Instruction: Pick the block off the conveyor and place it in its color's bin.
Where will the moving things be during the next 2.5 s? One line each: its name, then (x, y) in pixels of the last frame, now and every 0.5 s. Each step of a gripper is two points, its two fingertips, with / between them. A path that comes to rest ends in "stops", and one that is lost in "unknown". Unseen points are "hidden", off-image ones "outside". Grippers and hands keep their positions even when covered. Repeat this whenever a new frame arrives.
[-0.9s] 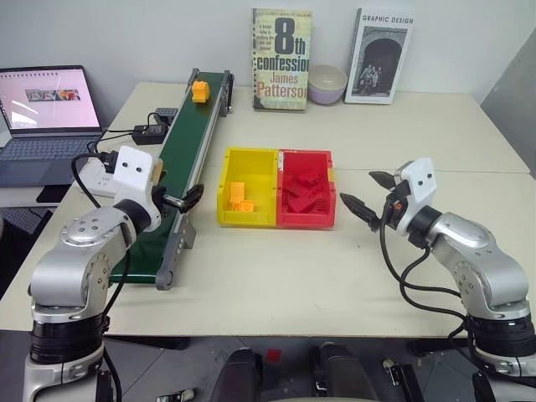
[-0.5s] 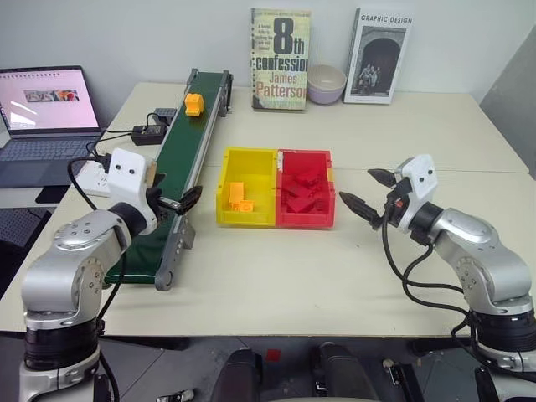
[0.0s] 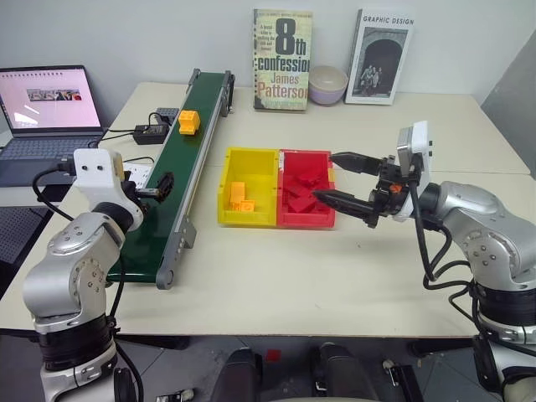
yellow-orange toy block: (188, 122) (180, 142) (170, 167) (165, 184) (150, 162) (234, 169)
left gripper: (170, 173)/(129, 172) (179, 172)/(141, 170) (188, 173)/(152, 172) (183, 178)/(153, 178) (167, 157)/(137, 157) (252, 171)/(230, 163)
right gripper: (312, 193)/(330, 157) (299, 200)/(311, 160) (296, 204)/(308, 160) (299, 198)/(312, 157) (305, 194)/(321, 154) (315, 218)/(332, 174)

